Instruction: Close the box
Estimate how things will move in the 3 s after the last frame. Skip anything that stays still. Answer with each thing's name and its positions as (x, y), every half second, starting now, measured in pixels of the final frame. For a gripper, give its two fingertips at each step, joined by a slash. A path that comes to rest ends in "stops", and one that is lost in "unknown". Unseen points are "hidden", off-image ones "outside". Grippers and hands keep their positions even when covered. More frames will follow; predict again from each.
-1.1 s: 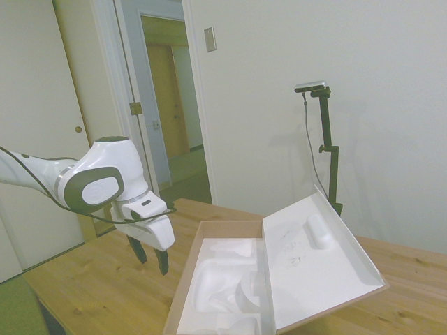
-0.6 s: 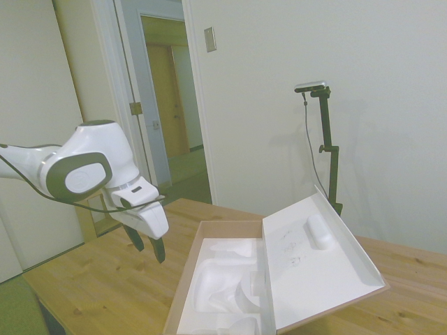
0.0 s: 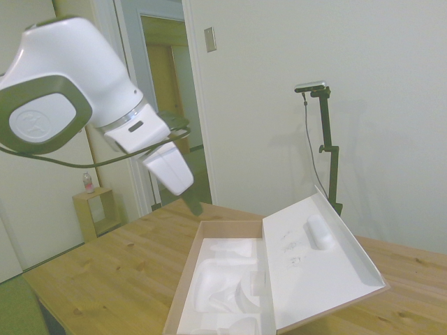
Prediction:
brown cardboard box with hinged lid: (270, 274) (270, 274) (270, 274) (270, 274) (269, 273) (256, 273) (222, 275)
gripper: (196, 212)/(177, 194) (291, 204)/(265, 180) (378, 209)/(342, 187) (423, 248)/(384, 221) (403, 267)/(371, 239) (357, 237)/(330, 213) (234, 216)/(214, 202)

